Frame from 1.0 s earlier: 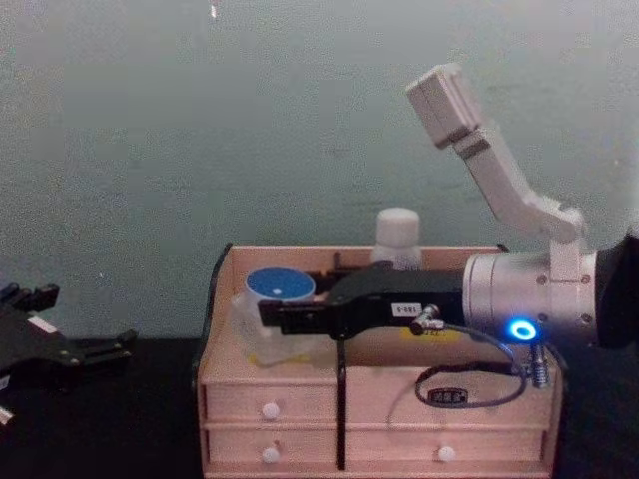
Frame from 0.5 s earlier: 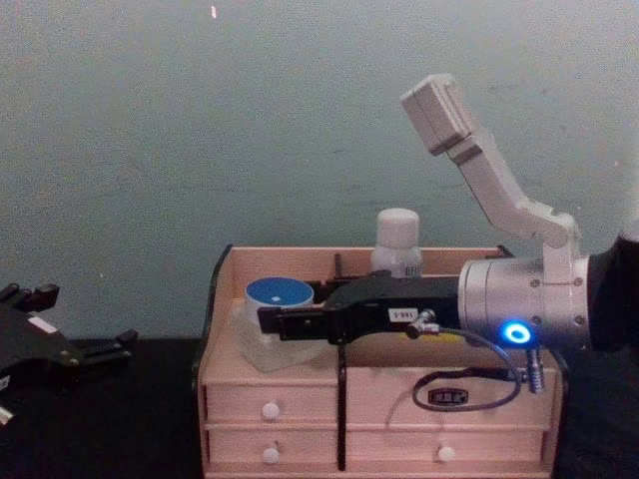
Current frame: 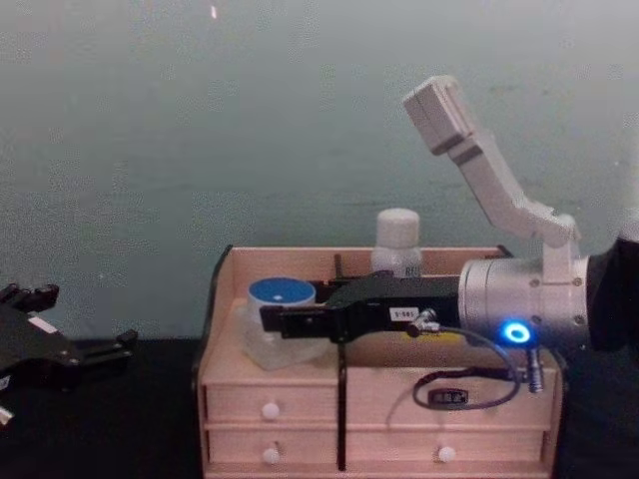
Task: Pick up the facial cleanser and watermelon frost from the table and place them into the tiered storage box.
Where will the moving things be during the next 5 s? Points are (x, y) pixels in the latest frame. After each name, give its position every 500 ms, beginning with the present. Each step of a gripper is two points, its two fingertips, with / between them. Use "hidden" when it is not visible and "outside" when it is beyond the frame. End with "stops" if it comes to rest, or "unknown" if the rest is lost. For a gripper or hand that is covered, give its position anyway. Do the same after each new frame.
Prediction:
robot's right gripper: (268, 319)/(305, 294) (263, 324)/(311, 292) (262, 326)/(313, 291) (264, 320)/(316, 286) (266, 288)/(319, 256) (284, 276)/(336, 239) (375, 327)/(424, 278) (551, 323)/(610, 288) outside outside outside

